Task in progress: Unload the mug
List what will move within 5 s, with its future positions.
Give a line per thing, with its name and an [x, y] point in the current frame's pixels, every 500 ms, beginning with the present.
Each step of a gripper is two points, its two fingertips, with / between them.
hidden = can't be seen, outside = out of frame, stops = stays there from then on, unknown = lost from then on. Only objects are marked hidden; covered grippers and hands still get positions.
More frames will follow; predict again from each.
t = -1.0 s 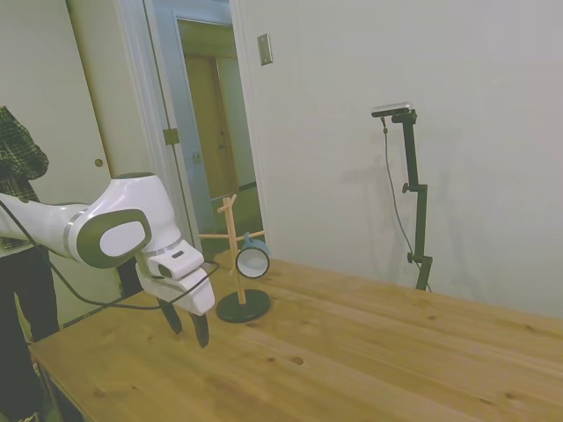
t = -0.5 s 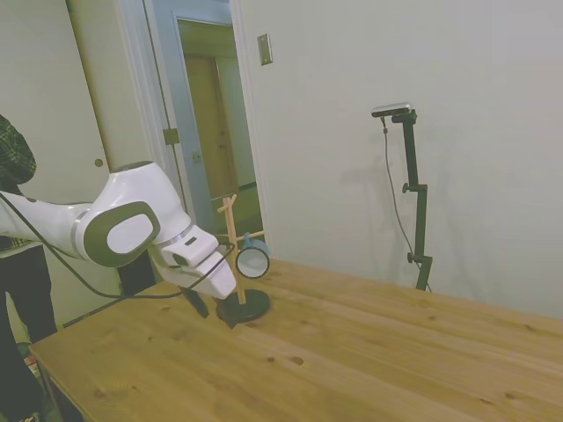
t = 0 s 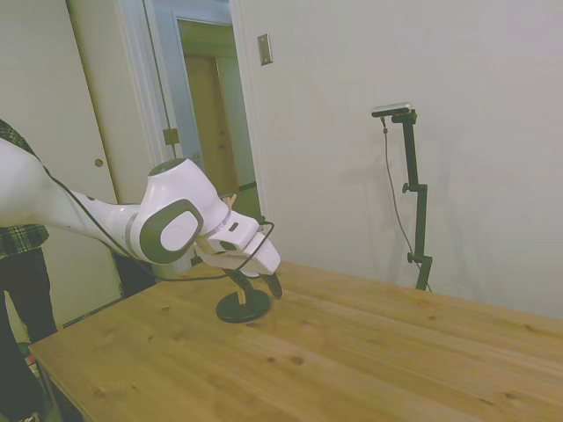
blue enamel mug: [253, 258] [253, 258] [253, 258] [253, 258] [253, 258] [253, 258] [253, 258] [253, 257] [252, 253] [252, 250] [253, 245]
gripper: [279, 295]/[252, 290] [282, 281]/[254, 279] [280, 272]/[254, 272] [282, 266]/[256, 267] [286, 262]/[259, 264] [283, 264]/[262, 265] [273, 264]/[263, 265] [268, 260]/[268, 260] [269, 257]/[269, 257] [267, 250]/[267, 250] [268, 244]/[268, 244]

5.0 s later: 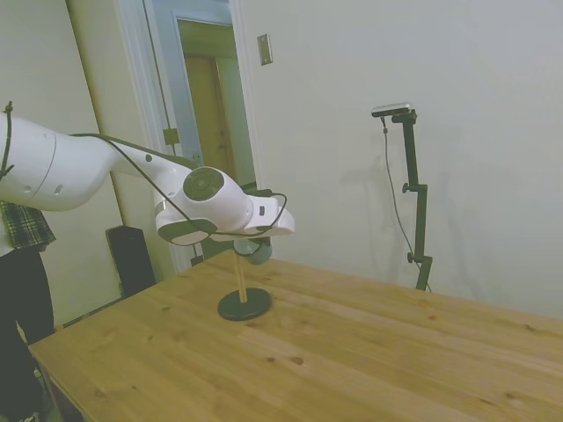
blue enamel mug: [253, 245] [264, 244] [281, 241] [284, 258] [286, 275] [292, 304] [291, 331] stops
gripper: [268, 244]/[268, 244] [279, 242]/[279, 242] [296, 239]/[296, 239] [319, 243]/[319, 243] [314, 289]/[314, 289] [310, 311]/[310, 311] [308, 336]/[308, 336] [308, 342]/[308, 342] [309, 334]/[306, 333] [311, 318]/[296, 313] [274, 289]/[250, 282]

